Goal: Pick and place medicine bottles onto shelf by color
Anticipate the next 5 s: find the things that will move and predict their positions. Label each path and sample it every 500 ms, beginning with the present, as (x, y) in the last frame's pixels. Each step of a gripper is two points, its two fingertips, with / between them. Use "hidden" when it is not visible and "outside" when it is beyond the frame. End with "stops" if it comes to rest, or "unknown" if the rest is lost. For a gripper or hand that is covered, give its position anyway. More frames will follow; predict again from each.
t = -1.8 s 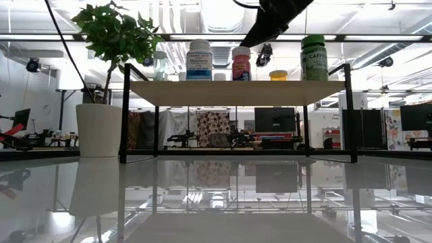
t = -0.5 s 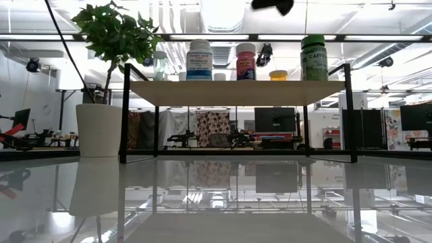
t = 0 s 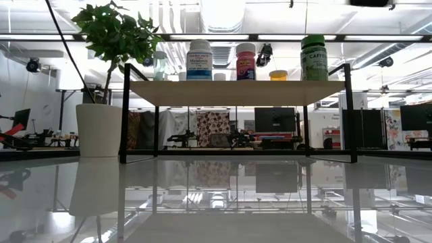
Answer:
small white bottle with tan label: hidden hidden hidden hidden hidden hidden hidden (318, 7) (265, 15) (271, 38) (278, 57)
robot's right gripper: outside outside outside outside outside outside outside outside/(320, 3) (264, 8)/(261, 14) (266, 36)/(264, 39) (276, 50)/(273, 53)

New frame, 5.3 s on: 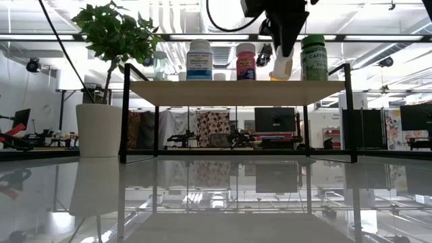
robot's left gripper: outside outside outside outside outside outside outside outside (100, 3)/(100, 3) (95, 12)/(95, 12) (96, 30)/(96, 30)
robot's right gripper: (281, 56)/(277, 59) (280, 59)/(275, 62) (279, 59)/(275, 63) (279, 59)/(274, 63) (276, 59)/(272, 63) (271, 7)/(266, 16) outside outside outside (340, 2)/(338, 3) (342, 28)/(340, 29)

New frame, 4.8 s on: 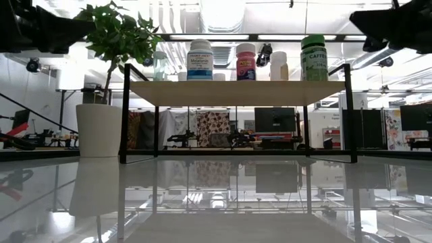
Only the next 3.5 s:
robot's right gripper: (344, 22)/(342, 22) (335, 38)/(334, 38) stops

